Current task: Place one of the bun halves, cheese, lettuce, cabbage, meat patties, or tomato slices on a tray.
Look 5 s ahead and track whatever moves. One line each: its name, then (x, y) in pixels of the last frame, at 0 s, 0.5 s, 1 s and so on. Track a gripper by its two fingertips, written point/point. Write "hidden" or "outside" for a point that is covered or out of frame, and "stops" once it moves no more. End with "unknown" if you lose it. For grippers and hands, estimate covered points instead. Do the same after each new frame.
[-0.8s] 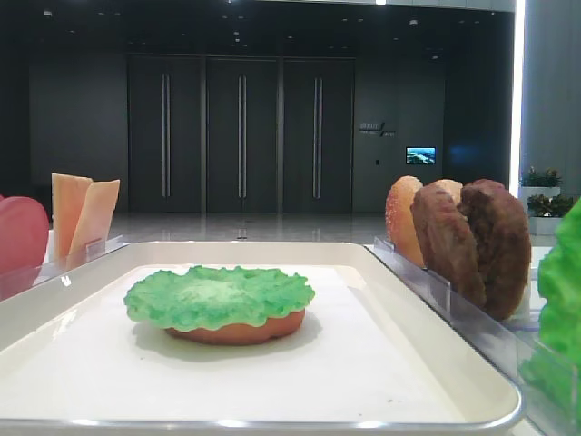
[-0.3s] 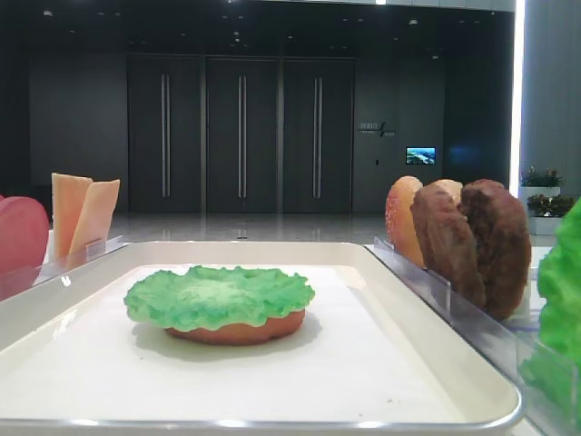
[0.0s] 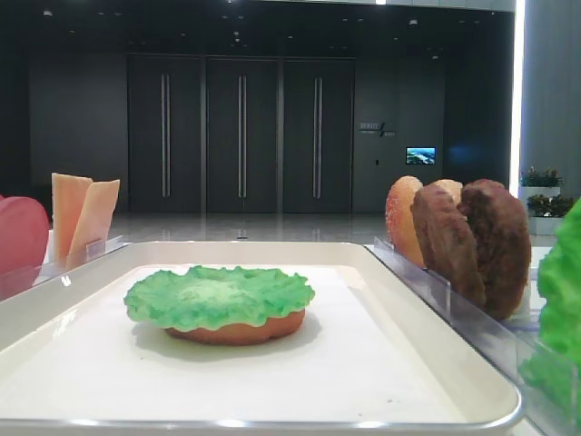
red tomato slice: (15, 247) (15, 247) (15, 247) (15, 247) (15, 247) (15, 247) (15, 247) (15, 247) (73, 229) (147, 207) (218, 192)
robot's left gripper: outside outside outside outside outside outside/(90, 135) (16, 183)/(99, 180) outside/(67, 228) (6, 226)/(15, 227) (60, 153)/(69, 153) (204, 172)/(212, 167)

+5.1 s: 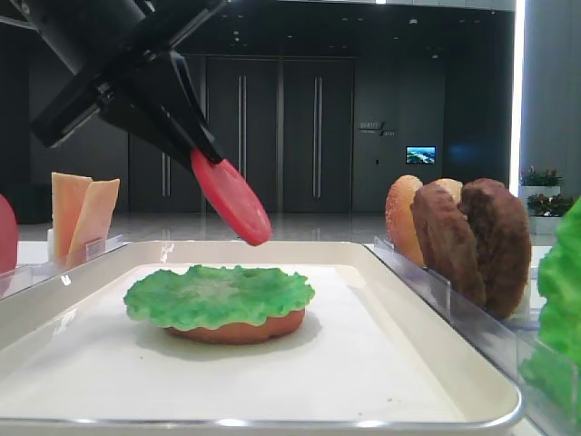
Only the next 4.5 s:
red tomato slice: (231, 196) (244, 232) (248, 255) (233, 273) (225, 285) stops
robot's left gripper: (214, 178)/(221, 172) (235, 200)/(241, 194) (232, 237)/(240, 230) (138, 291)/(202, 245) (38, 152)/(103, 137) outside outside stops

